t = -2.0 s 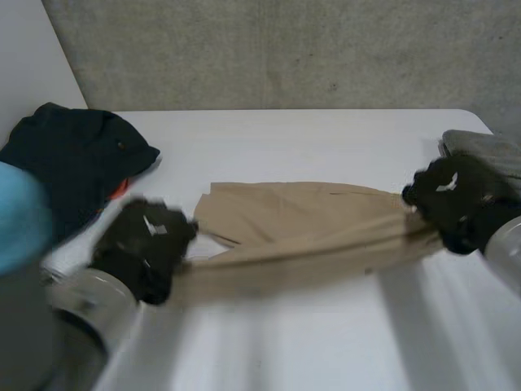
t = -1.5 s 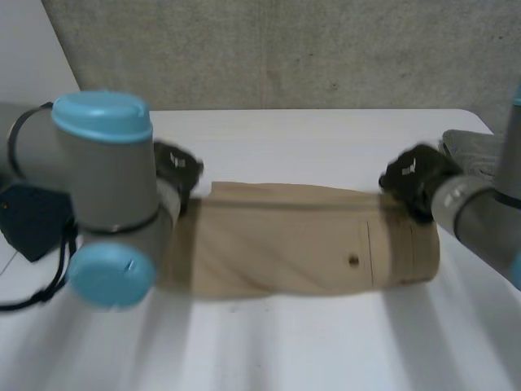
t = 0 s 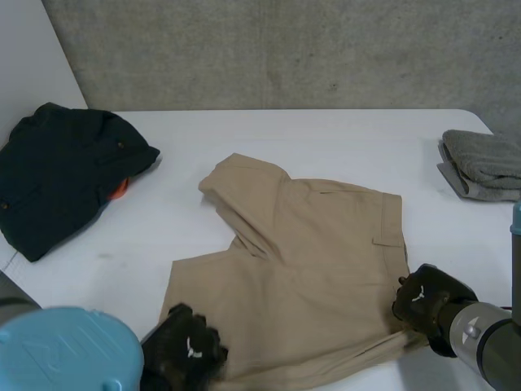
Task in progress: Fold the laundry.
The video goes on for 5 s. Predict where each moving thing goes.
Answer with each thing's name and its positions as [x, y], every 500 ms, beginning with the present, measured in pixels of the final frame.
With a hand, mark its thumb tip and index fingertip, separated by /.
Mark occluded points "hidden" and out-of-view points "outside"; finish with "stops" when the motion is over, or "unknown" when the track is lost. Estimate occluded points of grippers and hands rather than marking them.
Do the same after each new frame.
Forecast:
tan shorts: [289, 283] [284, 282] [282, 283] [282, 283] [282, 283] [281, 281] [282, 276] [284, 291] [297, 263] [304, 235] [305, 235]
left robot hand: [213, 379]/[225, 354] [181, 267]/[212, 207] [213, 224]/[232, 189] [217, 211]/[232, 183] [207, 209]/[222, 185] [190, 258]/[210, 216] [185, 346]/[208, 296] [203, 383]/[217, 369] [214, 266]/[224, 248] [222, 201]/[238, 153] [225, 231]/[250, 152]
right robot hand: [409, 324]/[396, 308] [405, 298]/[392, 280] [401, 299]/[386, 280] [400, 301]/[386, 282] [400, 304]/[386, 285] [398, 294]/[383, 275] [397, 271]/[382, 250] [417, 310]/[402, 291] [409, 260]/[396, 237] [397, 233]/[378, 187] [407, 258]/[383, 197]

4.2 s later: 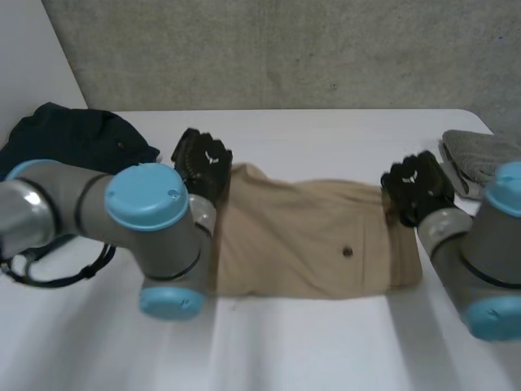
tan shorts: [305, 236] [302, 234] [313, 240] [309, 244] [300, 252] [302, 258] [303, 259] [301, 254] [306, 227] [382, 195] [457, 163]
left robot hand: [220, 183]/[229, 156] [224, 214]/[244, 151] [225, 240]/[249, 159] [204, 242]/[224, 154] [237, 238]/[258, 159] [257, 242]/[284, 167] [257, 212]/[291, 119] [261, 231]/[297, 139] [261, 231]/[297, 139] [274, 229]/[314, 136] [286, 228]/[331, 133]
right robot hand: [396, 208]/[384, 180] [398, 249]/[374, 192] [424, 242]/[408, 199] [316, 237]/[315, 205] [294, 252]/[280, 195] [356, 242]/[327, 171] [350, 267]/[306, 194] [333, 299]/[288, 251] [329, 242]/[312, 215] [407, 210]/[392, 184] [485, 177]/[473, 154]

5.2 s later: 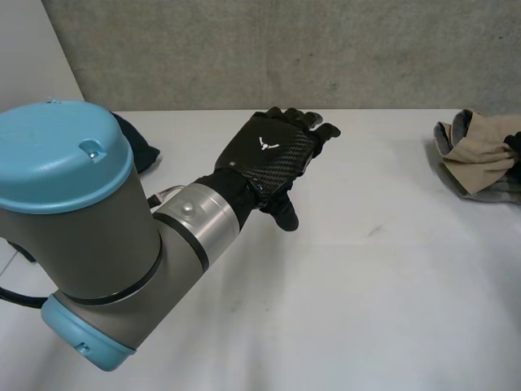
dark navy shorts: [65, 173] [65, 173] [66, 172] [81, 152] [243, 184] [328, 225] [319, 219] [314, 221] [307, 223] [299, 224] [299, 213]
left robot hand: [291, 227]/[338, 132] [257, 195]/[292, 100] [112, 95]/[100, 27] [85, 130]/[92, 107] [216, 150]/[237, 98] [273, 196]/[297, 145] [252, 199]/[267, 172] [274, 222]/[289, 185] [254, 244]/[267, 208] [222, 265]/[230, 233] [211, 220]/[217, 192]
right robot hand: [516, 165]/[506, 142] outside outside [391, 247]/[351, 173] [422, 225]/[395, 145] [426, 219]/[410, 155] [411, 222]/[401, 187] [379, 155]/[368, 127] [358, 196]/[346, 156] [342, 268]/[330, 213] [356, 214]/[348, 184]

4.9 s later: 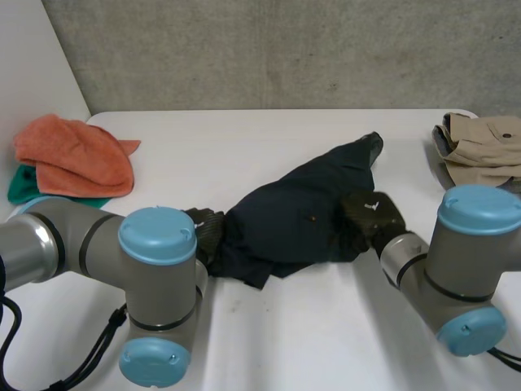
dark navy shorts: [300, 218] [298, 196] [295, 209] [293, 224] [291, 214] [291, 196] [296, 220] [294, 168] [287, 100] [283, 226] [292, 286]
left robot hand: [218, 248]/[225, 222] [182, 106]/[189, 72] [186, 93]/[192, 29] [208, 250]/[223, 180] [216, 303]/[232, 250] [215, 250]/[226, 211] [212, 253]/[225, 224] [204, 182]/[216, 153] [198, 107]/[205, 76] [208, 283]/[219, 252] [216, 301]/[238, 250]
right robot hand: [346, 243]/[339, 212] [395, 97]/[383, 71] [395, 78]/[388, 16] [405, 205]/[383, 142] [406, 264]/[377, 217] [398, 229]/[379, 198] [409, 233]/[393, 213] [406, 166]/[392, 140] [392, 91]/[380, 58] [389, 244]/[373, 223] [408, 294]/[394, 276]

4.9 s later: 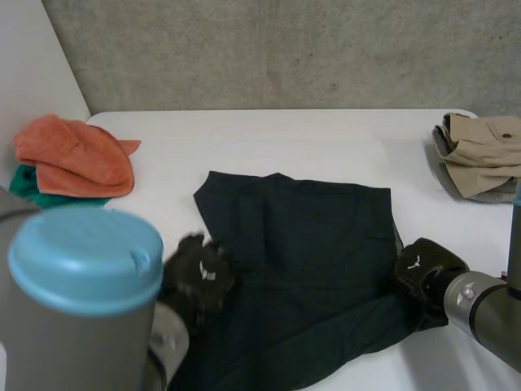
dark navy shorts: [293, 285] [287, 289] [285, 288] [284, 286] [285, 275] [285, 289] [291, 262] [290, 229] [289, 223] [308, 227] [299, 226]
left robot hand: [208, 322]/[231, 265] [244, 220]/[263, 189] [216, 222]/[229, 198] [185, 260]/[204, 201] [192, 347]/[211, 301] [197, 386]/[210, 367] [213, 248]/[224, 220] [220, 163]/[229, 125] [205, 193]/[220, 125] [208, 217]/[222, 143] [204, 228]/[217, 146]
right robot hand: [409, 293]/[395, 275] [403, 299]/[388, 280] [403, 299]/[388, 282] [400, 291]/[385, 271] [402, 263]/[386, 241] [411, 305]/[396, 285] [397, 238]/[382, 217] [380, 171]/[370, 138] [400, 244]/[376, 189] [396, 224]/[382, 198] [296, 213]/[281, 181]

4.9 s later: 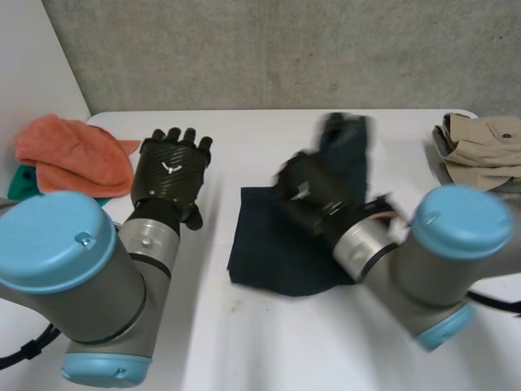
tan shorts: [488, 152] [488, 152] [488, 152] [488, 152] [488, 152] [488, 152] [488, 152] [488, 157] [487, 164] stops
dark navy shorts: [301, 224] [292, 235] [286, 241] [286, 241] [305, 217] [360, 150] [414, 82] [469, 105] [488, 143] [487, 149] [487, 149]
left robot hand: [195, 226]/[208, 139] [239, 239]/[254, 170] [257, 228]/[278, 162] [254, 213]/[288, 132] [271, 232]/[315, 143] [283, 227]/[331, 134] [295, 221]/[348, 124] [304, 232]/[362, 137] [308, 239]/[366, 148] [309, 203]/[370, 94] [72, 147]/[86, 79]
right robot hand: [291, 208]/[277, 181] [316, 233]/[299, 184] [339, 233]/[317, 166] [339, 247]/[306, 176] [338, 270]/[300, 205] [391, 179]/[363, 125] [443, 87]/[425, 44] outside outside outside [400, 195]/[364, 111]

